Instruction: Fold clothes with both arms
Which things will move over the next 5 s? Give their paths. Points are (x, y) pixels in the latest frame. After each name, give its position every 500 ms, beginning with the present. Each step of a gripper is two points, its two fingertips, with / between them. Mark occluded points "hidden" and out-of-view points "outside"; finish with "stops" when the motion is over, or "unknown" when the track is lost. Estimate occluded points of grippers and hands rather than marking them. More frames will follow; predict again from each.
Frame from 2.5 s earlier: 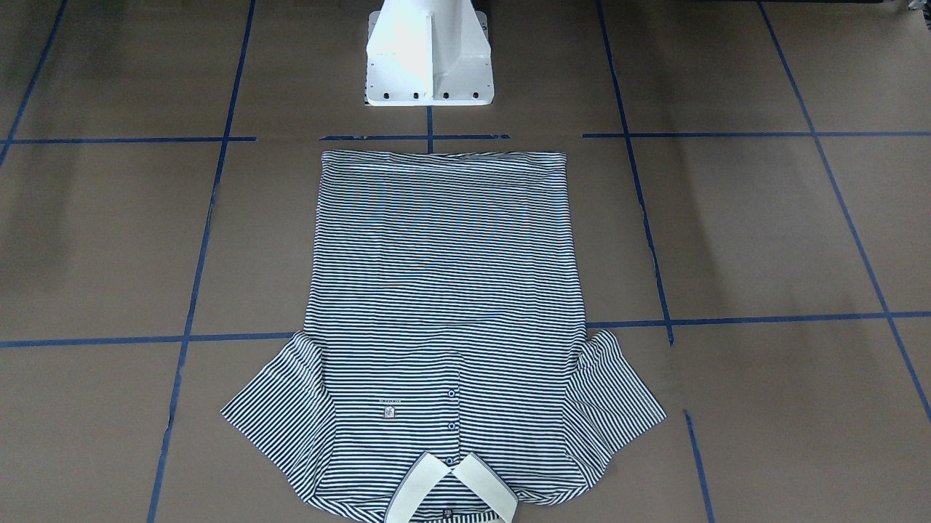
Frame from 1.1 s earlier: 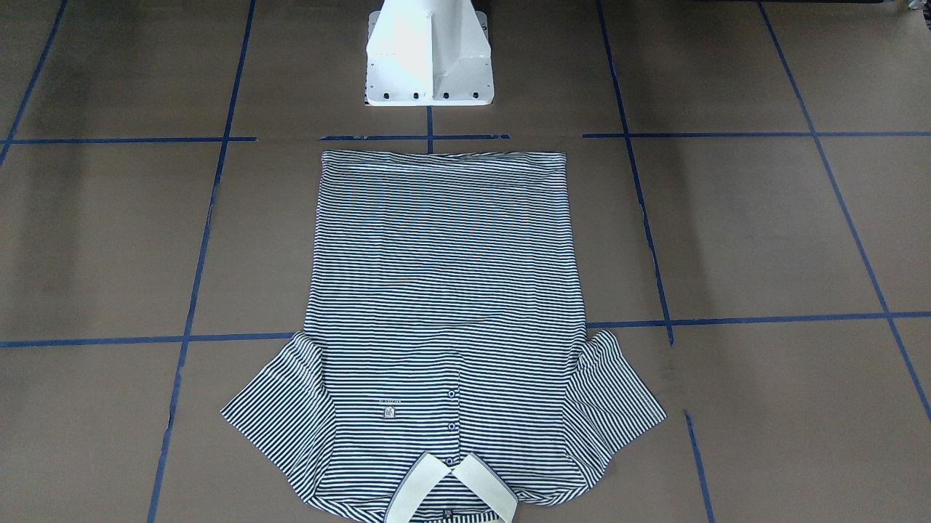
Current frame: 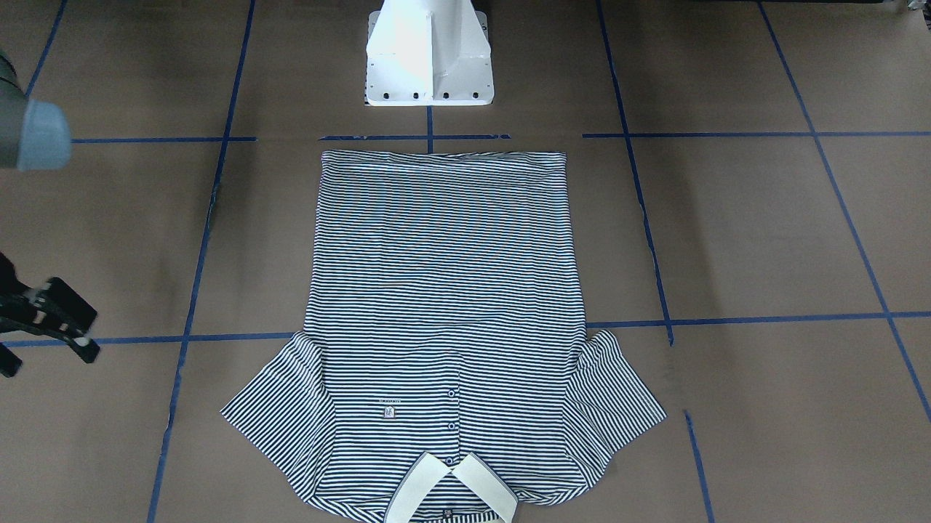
robot's right gripper: (93, 359)/(21, 372) (214, 410)/(160, 417) (240, 412)/(200, 417) (246, 413)/(210, 416) (244, 413)/(213, 416) (240, 415)/(222, 417) (253, 421)/(253, 421) (317, 416)/(316, 416) (352, 408)/(351, 408) (358, 413)/(358, 413) (368, 420)/(364, 419)

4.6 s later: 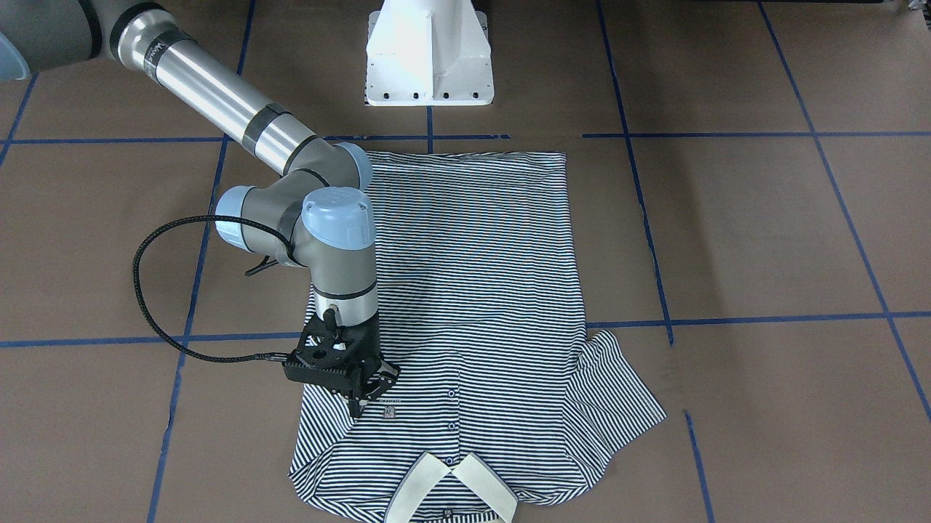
robot's left gripper: outside outside outside outside (903, 333)/(838, 305) (760, 381)/(722, 375) (700, 413)/(665, 415) (683, 426)/(650, 428) (677, 424)/(647, 425) (675, 422)/(645, 422) (671, 419)/(642, 419)
robot's right gripper: (359, 415)/(359, 414) (374, 422)/(361, 419) (373, 413)/(311, 409) (325, 414)/(252, 418) (130, 412)/(45, 431) outside outside stops

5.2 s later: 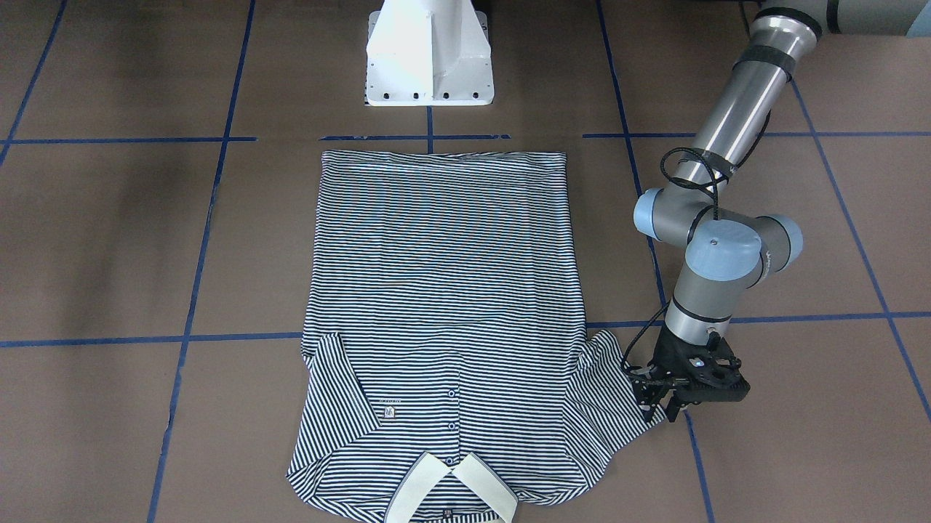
robot's left gripper: (669, 419)/(643, 419) (652, 420)/(651, 420) (628, 416)/(627, 416) (561, 404)/(560, 404) (539, 405)/(538, 405) (539, 406)/(528, 408) (545, 383)/(493, 384) (573, 298)/(513, 289) (587, 218)/(533, 206) (577, 179)/(542, 175) (578, 169)/(557, 168)
robot's right gripper: outside outside outside outside outside outside (1, 369)/outside (114, 279)/(49, 294) (269, 191)/(217, 193) (334, 147)/(290, 148) (338, 143)/(292, 143)

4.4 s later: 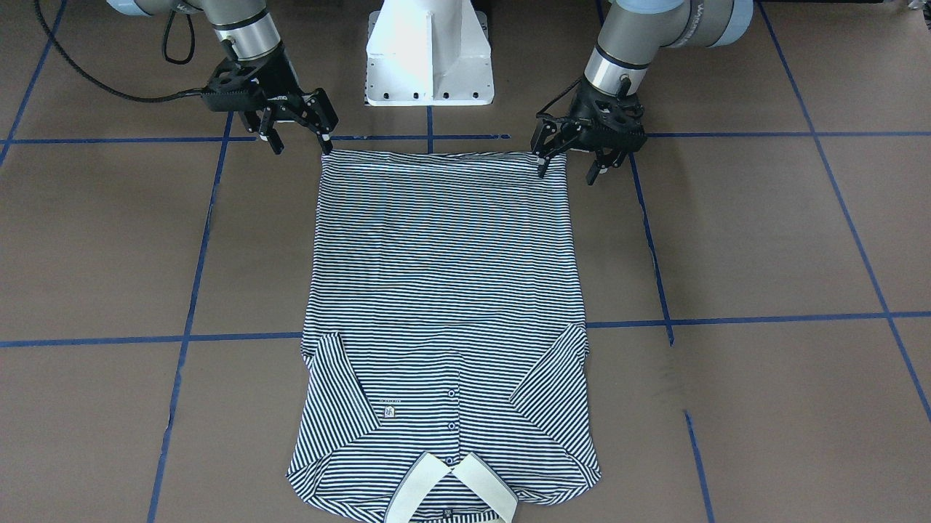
robot's left gripper: (585, 185)/(540, 177) (576, 172)/(555, 171) (576, 164)/(555, 164) (572, 160)/(551, 160) (569, 160)/(549, 160) (567, 159)/(547, 159) (559, 156)/(544, 155) (551, 157)/(551, 157) stops
robot's right gripper: (329, 153)/(284, 153) (337, 143)/(292, 144) (337, 143)/(291, 143) (335, 144)/(290, 144) (335, 144)/(290, 144) (335, 144)/(290, 144) (336, 143)/(290, 144) (337, 143)/(292, 143) (342, 141)/(300, 140) (342, 148)/(312, 143) (341, 152)/(312, 147)

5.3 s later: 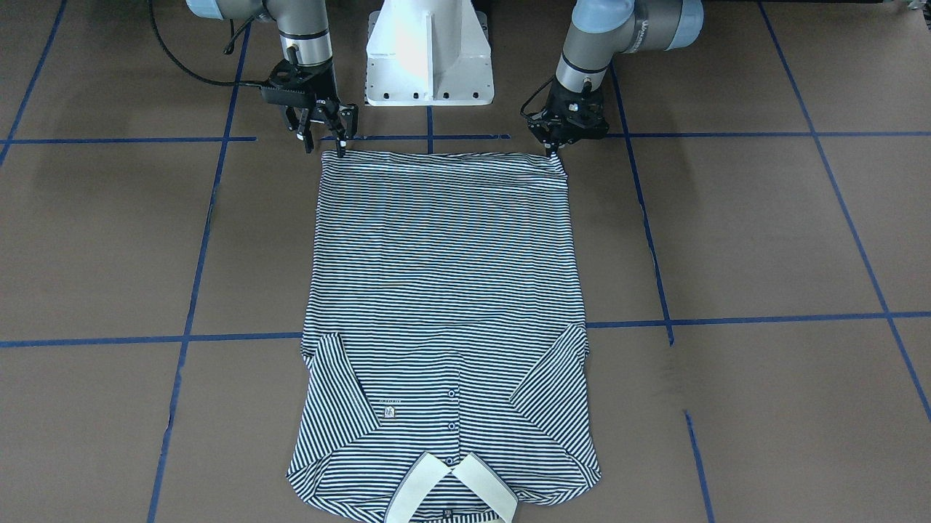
striped polo shirt: (444, 338) (444, 338) (444, 338) (444, 338) (444, 337) (442, 329) (434, 292) (426, 256) (426, 273) (429, 300) (431, 313)
robot's left gripper: (548, 157)/(548, 157) (548, 157)/(547, 157) (547, 156)/(546, 156) (546, 156)/(546, 156) (544, 156)/(544, 156) (538, 134)/(538, 134) (541, 53)/(541, 53) (553, 55)/(552, 55) (574, 149)/(573, 149) (582, 248)/(582, 248) (580, 329)/(580, 329)
robot's right gripper: (342, 157)/(313, 152) (349, 164)/(320, 159) (347, 165)/(322, 161) (342, 166)/(326, 163) (334, 165)/(334, 165) (332, 149)/(331, 149) (284, 58)/(283, 58) (273, 54)/(273, 54) (265, 144)/(264, 144) (264, 264)/(263, 264) (283, 360)/(282, 360)

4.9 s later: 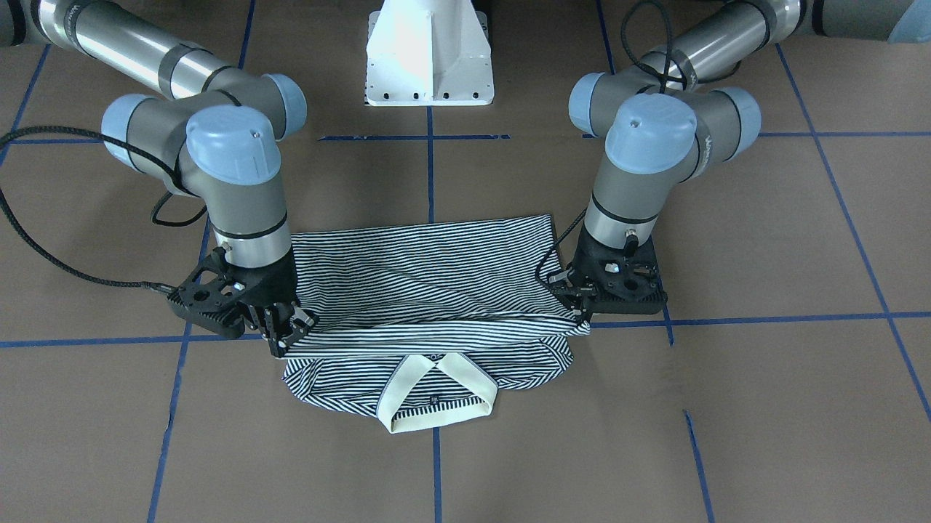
striped polo shirt: (431, 312) (431, 315) (432, 317) (432, 317) (432, 317) (432, 317) (432, 317) (432, 317) (458, 328) (497, 344) (536, 360)
robot's left gripper: (580, 321)/(579, 321) (582, 359)/(581, 359) (586, 360)/(577, 360) (603, 306)/(551, 297) (572, 244)/(530, 239) (563, 237)/(532, 234) (555, 233)/(530, 230) (542, 229)/(537, 229) (555, 236)/(554, 236) (632, 296)/(632, 296) (694, 393)/(693, 393)
robot's right gripper: (282, 350)/(281, 350) (283, 388)/(283, 388) (293, 385)/(286, 383) (299, 379)/(251, 372) (296, 374)/(237, 367) stops

